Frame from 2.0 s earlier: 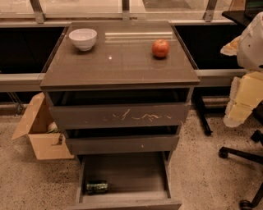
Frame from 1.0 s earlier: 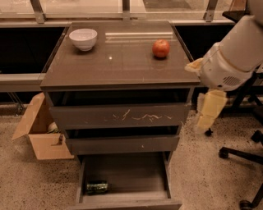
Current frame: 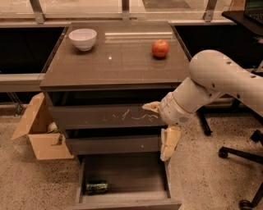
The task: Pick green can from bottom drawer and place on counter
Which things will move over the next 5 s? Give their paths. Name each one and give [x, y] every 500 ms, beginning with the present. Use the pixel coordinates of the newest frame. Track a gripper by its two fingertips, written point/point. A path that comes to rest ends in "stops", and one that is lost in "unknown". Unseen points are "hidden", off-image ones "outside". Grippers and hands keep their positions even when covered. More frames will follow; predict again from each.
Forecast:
robot gripper: [143, 107]/[164, 159] [141, 111]/[162, 162] [138, 130]/[158, 177] [133, 142]/[152, 187] [131, 147]/[149, 190] [130, 150]/[146, 192] [125, 156]/[139, 195] [122, 158]/[134, 194] [118, 156]/[127, 191] [116, 156]/[124, 190] [112, 158]/[118, 191]

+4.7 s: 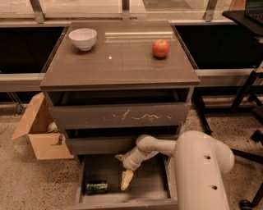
green can: [97, 187] [97, 187] [97, 187] [97, 187] [97, 187] [97, 188] [97, 191] [96, 195] [95, 198] [96, 196] [96, 191]
robot gripper: [115, 156]/[123, 189] [111, 159]/[115, 191] [107, 161]/[108, 193] [105, 163]/[103, 195] [102, 166]/[100, 199] [98, 172]/[98, 203] [96, 179]/[98, 204] [95, 187]/[97, 204] [94, 189]/[97, 204] [95, 187]/[96, 196] [95, 179]/[97, 196]

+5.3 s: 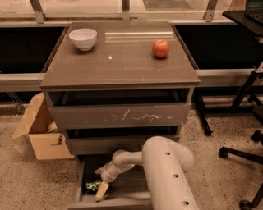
green can: [97, 187] [97, 178] [98, 187] [98, 187] [99, 187] [100, 186] [100, 185] [102, 182] [102, 180] [102, 180] [101, 185]
robot gripper: [95, 172]/[98, 199] [97, 168]/[98, 199] [95, 176]/[95, 195] [93, 175]/[93, 194] [93, 175]/[94, 193] [93, 176]/[93, 192] [93, 175]/[94, 190] [94, 172]/[96, 187] [94, 170]/[97, 185] [93, 172]/[96, 187] [91, 180]/[95, 194]

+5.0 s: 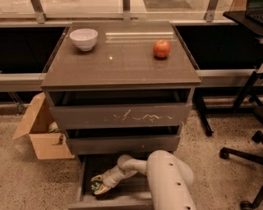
green can: [101, 185] [101, 185] [101, 187] [105, 172] [104, 161] [99, 163] [95, 165] [92, 162] [89, 158] [87, 153] [86, 145]
robot gripper: [91, 180]/[95, 194] [91, 180]/[95, 194] [92, 183]/[97, 196] [97, 168]/[101, 182] [96, 155]/[100, 170] [90, 158]/[95, 173] [84, 160]/[90, 177] [79, 158]/[86, 174] [75, 155]/[82, 172] [71, 151]/[78, 167] [69, 144]/[77, 160]

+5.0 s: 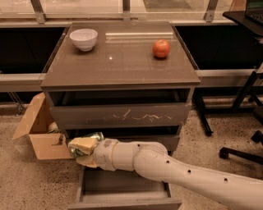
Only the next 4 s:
green can: [86, 145] [87, 123] [90, 104] [95, 89] [98, 78] [105, 59] [110, 49] [113, 47] [118, 49]
robot gripper: [69, 144]/[77, 160] [69, 119]/[76, 138] [73, 99]/[79, 119] [77, 82]/[83, 104] [80, 70]/[86, 93] [89, 48]/[96, 74] [96, 37]/[104, 64] [101, 36]/[106, 61] [106, 38]/[109, 62]

